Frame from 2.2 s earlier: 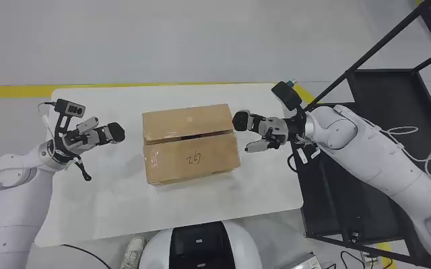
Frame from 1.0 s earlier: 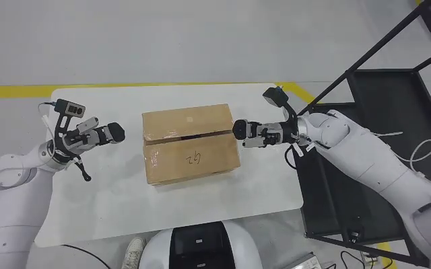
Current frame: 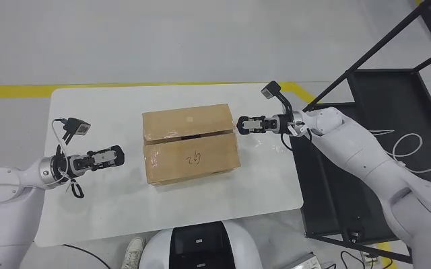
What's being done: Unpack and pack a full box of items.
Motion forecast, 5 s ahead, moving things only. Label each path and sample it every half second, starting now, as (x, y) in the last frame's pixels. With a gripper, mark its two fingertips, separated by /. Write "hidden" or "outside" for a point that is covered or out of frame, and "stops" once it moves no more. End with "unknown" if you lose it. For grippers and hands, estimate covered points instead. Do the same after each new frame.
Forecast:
robot's right gripper: (245, 125)/(237, 126) (243, 125)/(242, 131) (230, 134)/(231, 140) (233, 145)/(228, 151) (234, 185)/(230, 184) (226, 202)/(226, 197) (220, 200)/(223, 190) (225, 186)/(217, 178) (230, 136)/(222, 148) (225, 115)/(222, 131) (224, 88)/(216, 100)

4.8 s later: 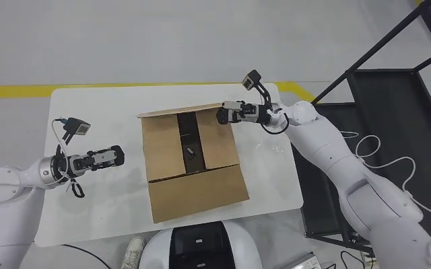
robot's left gripper: (127, 154)/(113, 155) (127, 154)/(113, 155) (127, 154)/(113, 155) (127, 154)/(113, 155) (127, 154)/(113, 155) (125, 156)/(110, 161) (119, 159)/(107, 168) (121, 158)/(109, 167) (125, 152)/(120, 162) (126, 146)/(115, 152) (107, 135)/(80, 143)
robot's right gripper: (225, 104)/(217, 117) (217, 70)/(216, 82) (205, 66)/(215, 79) (202, 76)/(218, 89) (203, 76)/(216, 88) (195, 114)/(203, 126) (182, 126)/(195, 131) (178, 129)/(191, 133) (164, 139)/(183, 142) (163, 155)/(177, 154) (141, 167)/(154, 152)

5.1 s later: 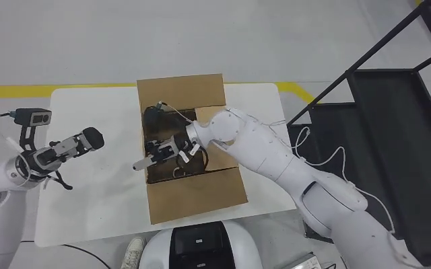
robot's left gripper: (104, 134)/(72, 142) (88, 132)/(40, 142) (113, 137)/(100, 127) (129, 149)/(137, 136) (142, 148)/(151, 134) (128, 137)/(118, 132) (173, 143)/(177, 142) (176, 139)/(182, 138) (192, 130)/(206, 125) (203, 128)/(224, 116) (219, 115)/(238, 108)
robot's right gripper: (135, 169)/(149, 153) (118, 181)/(137, 163) (120, 172)/(136, 155) (147, 137)/(155, 121) (189, 141)/(191, 125) (215, 121)/(215, 125) (252, 126)/(242, 132) stops

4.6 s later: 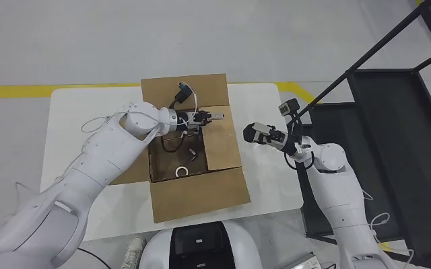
robot's left gripper: (202, 127)/(223, 115) (225, 112)/(243, 107) (245, 117)/(268, 115) (224, 118)/(242, 117) (197, 132)/(216, 126) (209, 126)/(225, 115) (242, 115)/(257, 115) (254, 120)/(276, 118) (255, 123)/(279, 121) (234, 95)/(246, 88) (199, 106)/(200, 104)
robot's right gripper: (255, 125)/(244, 132) (255, 125)/(244, 132) (267, 148)/(250, 147) (262, 137)/(245, 139) (268, 133)/(254, 138) (282, 141)/(263, 143) (280, 146)/(262, 146) (291, 150)/(268, 147) (267, 148)/(256, 153) (267, 131)/(261, 143) (256, 126)/(259, 143)

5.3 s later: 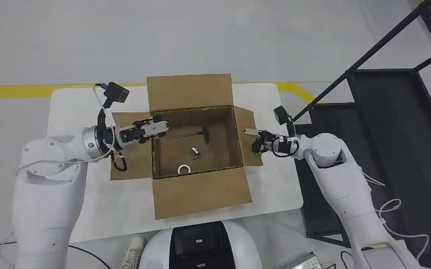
robot's left gripper: (169, 124)/(166, 126) (135, 121)/(118, 116) (116, 132)/(95, 125) stops
robot's right gripper: (245, 130)/(253, 146) (241, 132)/(245, 137) (194, 150)/(217, 143) (182, 152)/(212, 140) (182, 152)/(212, 140) (182, 152)/(212, 140) (184, 147)/(215, 134) (186, 145)/(214, 132) (195, 139)/(211, 132) (197, 139)/(212, 133) (200, 136)/(201, 136)

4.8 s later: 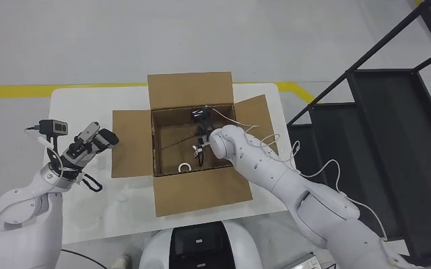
T-handle hex wrench: (189, 138) (186, 138) (187, 145) (188, 147) (188, 147) (188, 147) (189, 146) stops
robot's right gripper: (203, 136)/(203, 136) (198, 136)/(199, 136) (208, 145)/(209, 145) (201, 142)/(201, 142) (188, 146)/(212, 139) (189, 151)/(215, 141) (194, 149)/(208, 144) (197, 143)/(197, 143) (195, 144)/(202, 141) (182, 149)/(213, 136) (185, 146)/(215, 132)

